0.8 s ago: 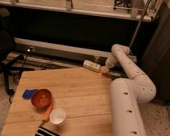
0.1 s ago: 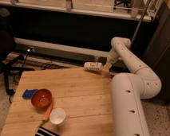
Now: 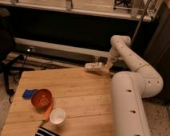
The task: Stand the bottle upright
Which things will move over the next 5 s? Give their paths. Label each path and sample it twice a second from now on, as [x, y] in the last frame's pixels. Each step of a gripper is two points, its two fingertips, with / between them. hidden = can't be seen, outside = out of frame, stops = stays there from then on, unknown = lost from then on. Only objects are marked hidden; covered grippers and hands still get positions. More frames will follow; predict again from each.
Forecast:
bottle with white label: [94, 67] [97, 70] [96, 74] [95, 75] [95, 75] [95, 75] hidden hidden hidden hidden hidden
robot's right gripper: [105, 69]/[105, 64] [109, 67]/[107, 61] [107, 68]/[105, 62] [104, 70]/[102, 64] [104, 69]/[102, 62] [104, 69]/[102, 63] [103, 69]/[101, 63] [102, 67]/[99, 61] [101, 67]/[98, 61] [101, 69]/[97, 62] [101, 73]/[95, 61]

